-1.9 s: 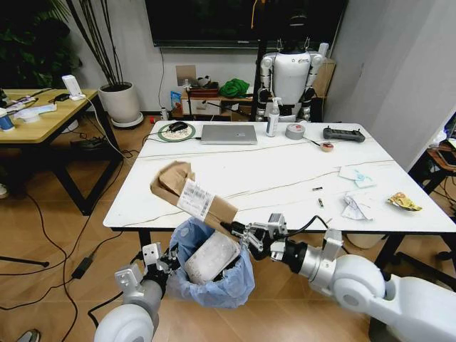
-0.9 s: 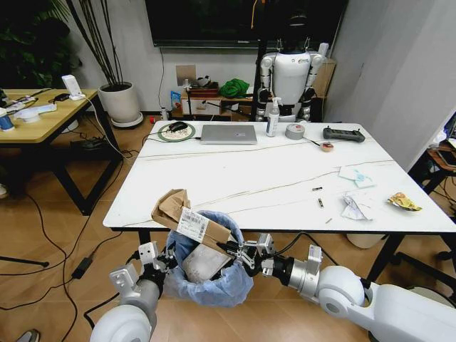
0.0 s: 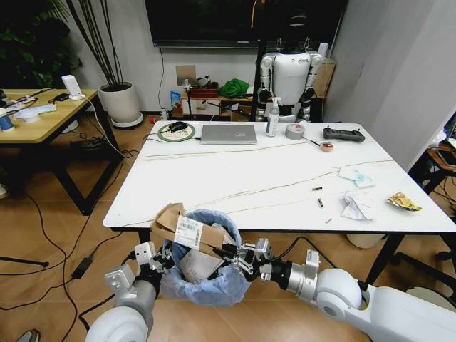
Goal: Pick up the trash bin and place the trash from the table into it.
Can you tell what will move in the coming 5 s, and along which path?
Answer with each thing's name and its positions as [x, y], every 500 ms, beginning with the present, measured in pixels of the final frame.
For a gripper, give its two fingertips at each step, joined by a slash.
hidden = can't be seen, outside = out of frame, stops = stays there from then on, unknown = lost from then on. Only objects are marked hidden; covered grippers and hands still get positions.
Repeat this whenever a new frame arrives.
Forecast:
brown cardboard package with label: [187, 232] [187, 237] [187, 237] [188, 239] [190, 242] [188, 244] [187, 245] [186, 243] [188, 245] stops
small battery: [321, 203] [321, 203] [321, 203] [321, 203] [321, 203] hidden [321, 203] [321, 203] hidden hidden [299, 203]
small battery: [317, 189] [317, 189] [317, 189] [317, 189] [317, 189] [317, 189] [317, 189] [316, 189] [313, 189] [305, 189] [298, 190]
yellow snack wrapper: [404, 202] [404, 202] [404, 202] [404, 202] [404, 202] [404, 202] [404, 202] [403, 203] [399, 203] [391, 203] [383, 203]
robot's left gripper: [170, 244]/[170, 243] [167, 244]/[167, 244] [168, 244]/[168, 244] [169, 248]/[169, 248] [170, 251]/[171, 250] [168, 252]/[169, 252] [168, 252]/[168, 251] [168, 252]/[168, 252] [170, 253]/[170, 253] stops
robot's right gripper: [219, 248]/[217, 251] [223, 242]/[214, 260] [227, 231]/[213, 257] [234, 219]/[219, 243] [266, 194]/[250, 212] [306, 173]/[285, 184] [333, 193]/[310, 197] [339, 196]/[317, 198] [342, 197]/[319, 199] [345, 196]/[322, 198] [346, 196]/[323, 197]

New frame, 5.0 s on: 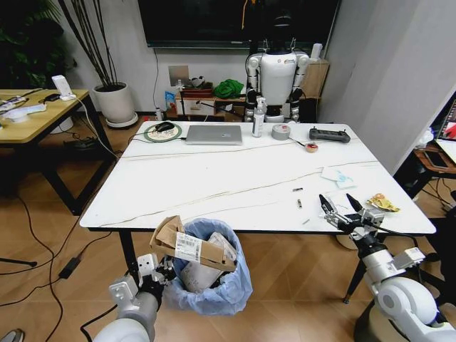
trash bin with blue liner: [207, 266] [208, 267] [209, 269] [208, 272] [208, 274] [206, 278] [203, 279] [203, 277] [201, 279] stops
brown cardboard package with label: [190, 247] [191, 247] [192, 249] [192, 251] [192, 253] [190, 257] [187, 257] [187, 255] [186, 257] [184, 256] [183, 254]
small battery: [299, 203] [286, 203] [274, 203] [262, 203] [250, 203] [244, 203] stops
small battery: [298, 190] [285, 190] [274, 189] [263, 189] [251, 189] [245, 189] stops
yellow snack wrapper: [383, 203] [369, 203] [357, 202] [344, 202] [332, 202] [326, 202] stops
robot's left gripper: [171, 255]/[172, 255] [172, 255]/[172, 255] [173, 257]/[173, 257] [174, 258]/[174, 258] [174, 259]/[174, 259] [169, 265]/[169, 265] [167, 265]/[167, 265] [167, 264]/[167, 264] [166, 265]/[166, 265] [162, 265]/[163, 265] [162, 262]/[162, 262]
robot's right gripper: [346, 196]/[323, 197] [346, 196]/[324, 197] [346, 197]/[323, 199] [345, 197]/[322, 199] [345, 196]/[323, 198] [334, 189]/[312, 194] [319, 173]/[296, 179] [289, 184]/[269, 189] [269, 189]/[250, 196] [254, 186]/[235, 194] [258, 197]/[239, 204]

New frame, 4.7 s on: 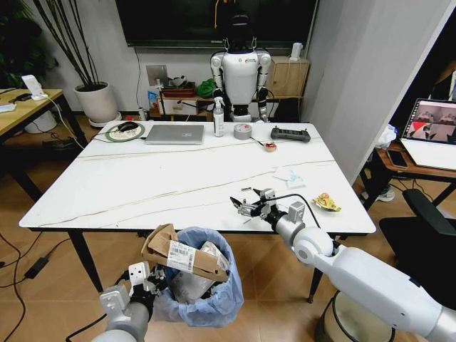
trash bin with blue liner: [199, 277] [199, 276] [199, 274] [198, 274] [199, 274] [199, 274] [200, 272] stops
small battery: [244, 203] [244, 203] [244, 203] [244, 203] [244, 203] [244, 203] [235, 206] [223, 211] [211, 215] [208, 217] [208, 219]
robot's right gripper: [253, 191]/[234, 198] [259, 198]/[240, 205] [258, 202]/[238, 210] [253, 199]/[233, 208] [256, 200]/[237, 209] [251, 202]/[241, 206] [246, 205]/[245, 205] [229, 188]/[229, 188] [214, 216]/[214, 216] [215, 230]/[215, 230] [213, 224]/[213, 224]

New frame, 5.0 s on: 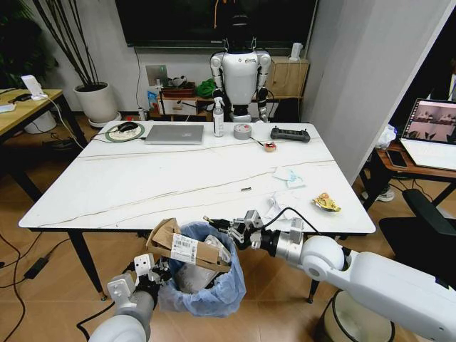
robot's right gripper: [213, 224]/[213, 224] [211, 236]/[211, 236] [211, 242]/[211, 242] [214, 235]/[207, 246] [220, 222]/[207, 244] [228, 195]/[211, 212] [239, 177]/[223, 190] [254, 177]/[240, 189] [258, 181]/[245, 194] [255, 183]/[243, 195] [251, 187]/[246, 192]

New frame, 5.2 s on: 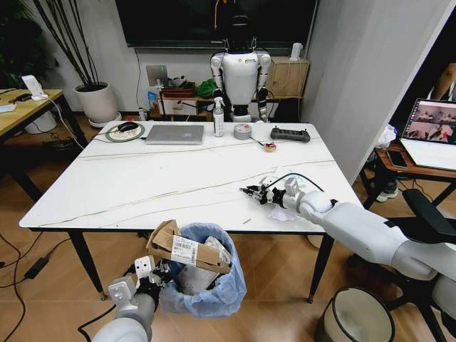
small battery: [244, 189] [238, 187] [216, 185] [225, 227] hidden hidden hidden hidden hidden hidden hidden
robot's right gripper: [249, 190]/[247, 192] [240, 188]/[240, 188] [219, 187]/[219, 187] [231, 228]/[231, 228] [224, 239]/[223, 239] [223, 233]/[219, 244] [256, 170]/[241, 186] [327, 180]/[311, 195] [332, 196]/[316, 213] [331, 197]/[319, 209] [328, 208]/[326, 211]

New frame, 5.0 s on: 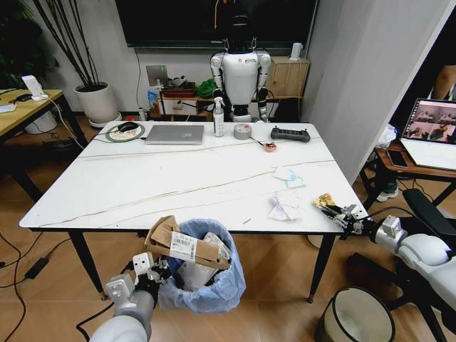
yellow snack wrapper: [325, 202] [323, 197] [279, 181] [235, 210] [213, 229] [209, 230] [207, 231] [206, 233] [209, 241] stops
robot's right gripper: [328, 208]/[326, 211] [324, 202]/[324, 202] [280, 192]/[280, 192] [234, 226]/[234, 226] [219, 238]/[219, 238] [215, 240]/[215, 240] [213, 241]/[213, 241] [212, 241]/[212, 242] [217, 232]/[214, 249] [228, 216]/[223, 242] [292, 179]/[275, 191]

